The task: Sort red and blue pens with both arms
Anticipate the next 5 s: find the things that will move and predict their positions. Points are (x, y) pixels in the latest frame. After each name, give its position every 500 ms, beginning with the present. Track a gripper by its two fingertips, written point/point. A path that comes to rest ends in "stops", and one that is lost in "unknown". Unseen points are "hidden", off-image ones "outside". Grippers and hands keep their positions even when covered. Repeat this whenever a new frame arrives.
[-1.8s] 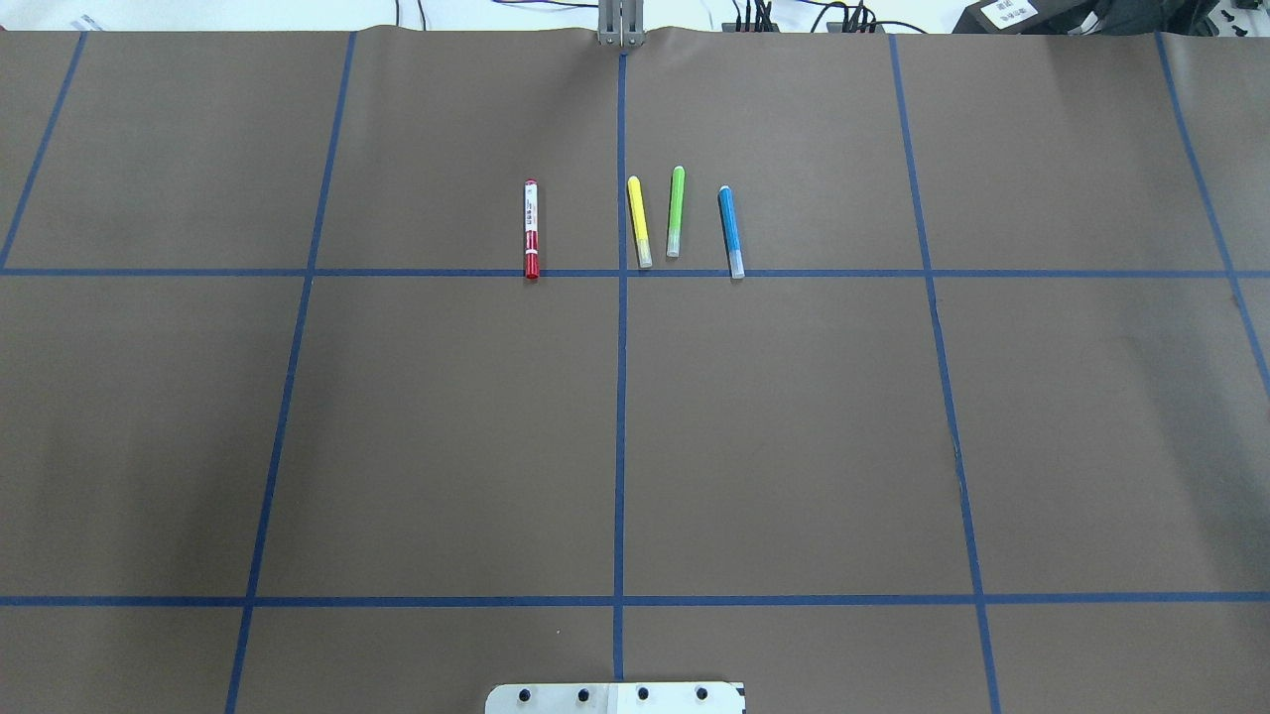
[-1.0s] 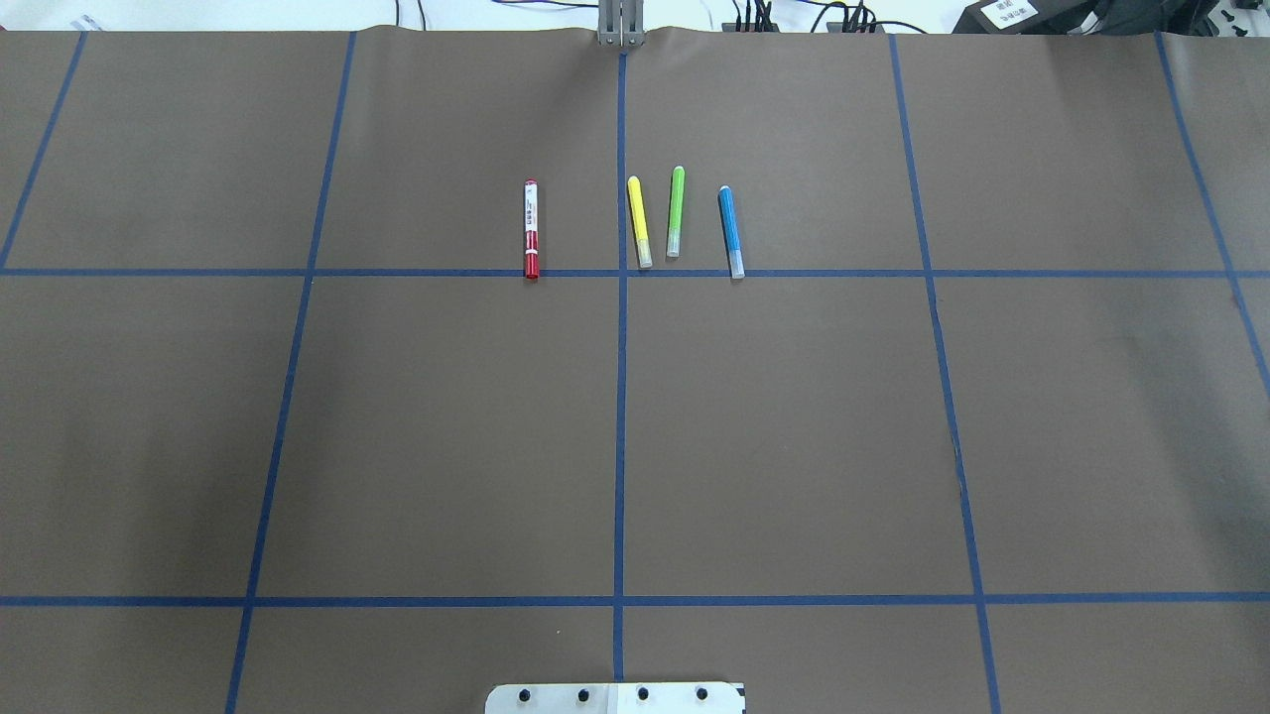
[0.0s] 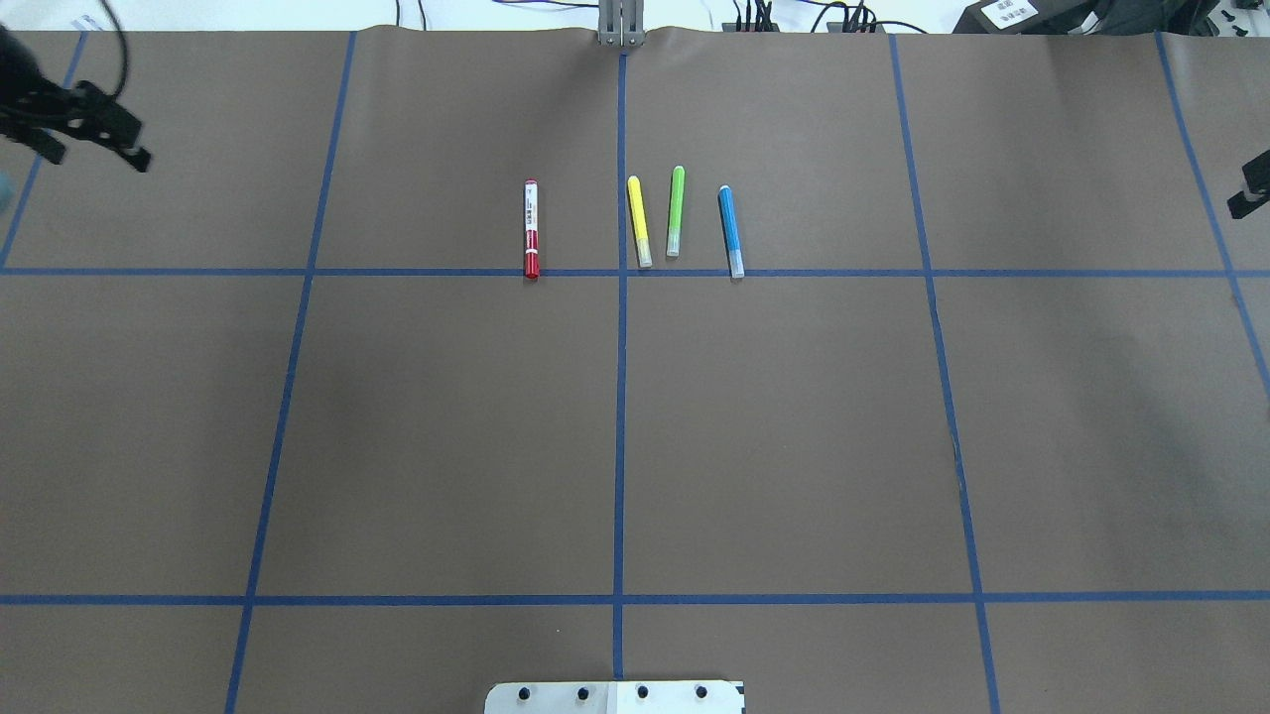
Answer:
red and white marker pen: (532, 230) (532, 230) (532, 230) (532, 230) (532, 230) (532, 230) (528, 217) (523, 201) (509, 184) (403, 157) (261, 123)
robot's left gripper: (193, 176)/(268, 179) (387, 200)/(460, 205) (465, 220)/(532, 226) (489, 240)/(548, 247) (507, 251)/(558, 256) (517, 259)/(549, 262) (525, 262)/(546, 265) (534, 249)/(546, 249) (519, 213)/(532, 212) (424, 191)/(438, 189) (287, 155)/(301, 152)
robot's right gripper: (1218, 209)/outside (1178, 213)/(1261, 207) (1148, 210)/(1229, 203) (1126, 202)/(1206, 194) (1108, 192)/(1188, 183) (1103, 190)/(1182, 180) (1086, 180)/(1165, 170) (1064, 159)/(1143, 150) (981, 138)/(1060, 135) (870, 141)/(946, 143) (794, 161)/(867, 159)

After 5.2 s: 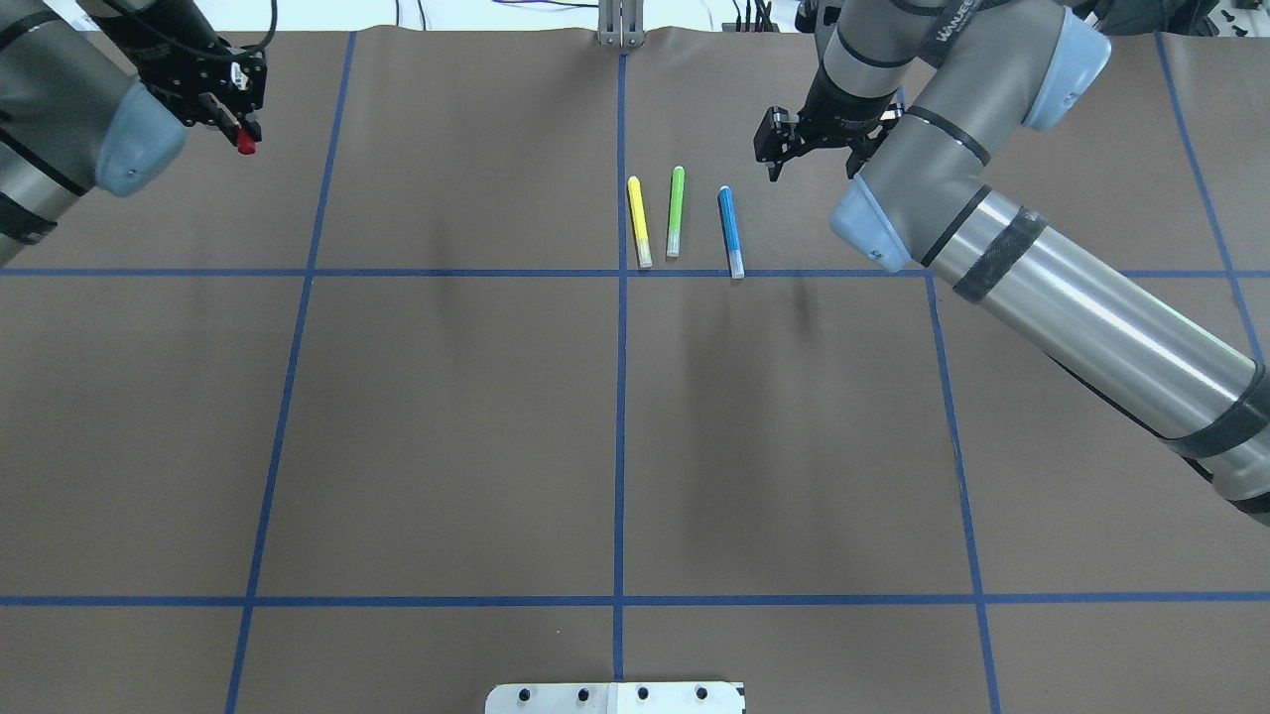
red and white marker pen: (216, 111) (137, 113) (48, 151) hidden hidden hidden hidden hidden hidden hidden hidden
blue pen: (730, 232) (730, 232) (730, 232) (730, 232) (730, 232) (735, 224) (743, 213) (751, 201) (780, 175) (867, 128) (980, 89)
robot's left gripper: (246, 145)/(260, 141) (173, 142)/(189, 138) (69, 184)/(88, 179) outside outside outside outside outside outside outside outside
robot's right gripper: (771, 178)/(844, 175) (738, 217)/(803, 211) (725, 231)/(778, 227) (716, 243)/(759, 240) (718, 254)/(746, 252) (718, 267)/(745, 264) (726, 265)/(738, 263) (733, 233)/(745, 233) (769, 198)/(782, 196) (866, 158)/(879, 154) (987, 123)/(1002, 118)

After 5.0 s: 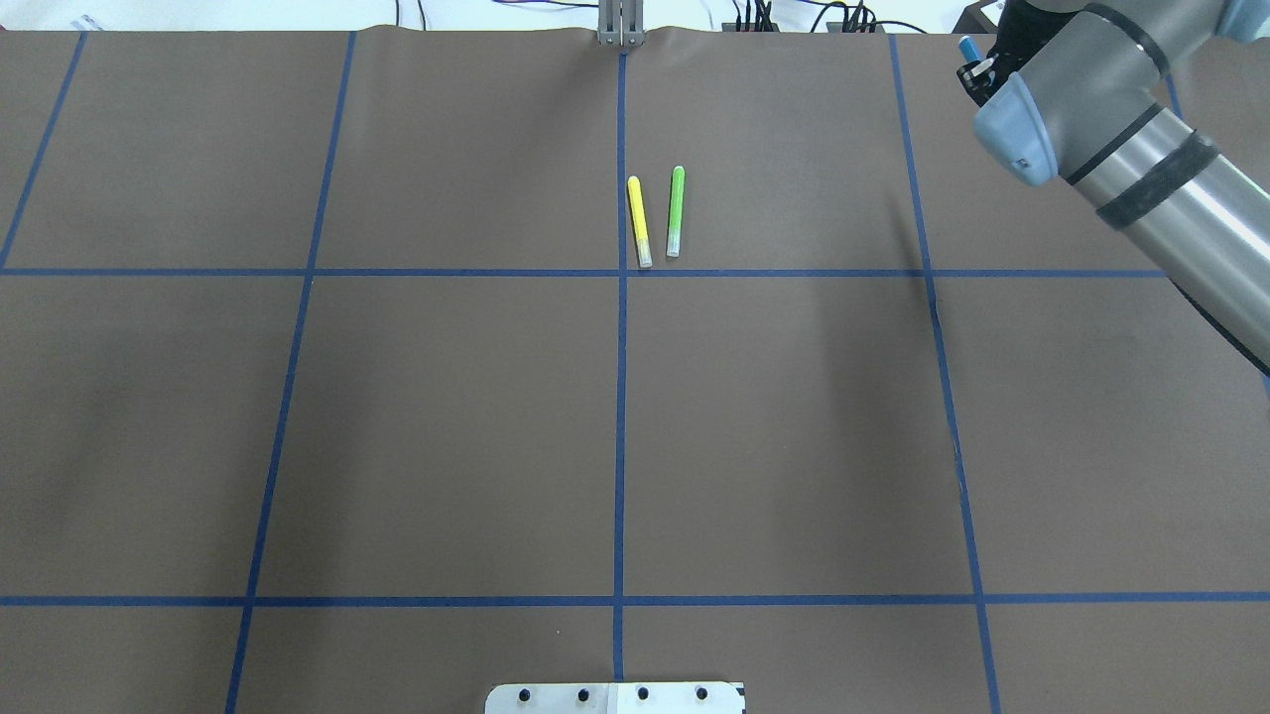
blue pen: (990, 85) (1098, 68) (1192, 63) (1228, 77) (1263, 106) hidden hidden hidden hidden hidden hidden
robot's right gripper: (997, 120)/(1011, 115) (1123, 101)/(1138, 95) (1217, 98)/(1234, 92) (1253, 111)/outside outside outside outside outside outside outside outside

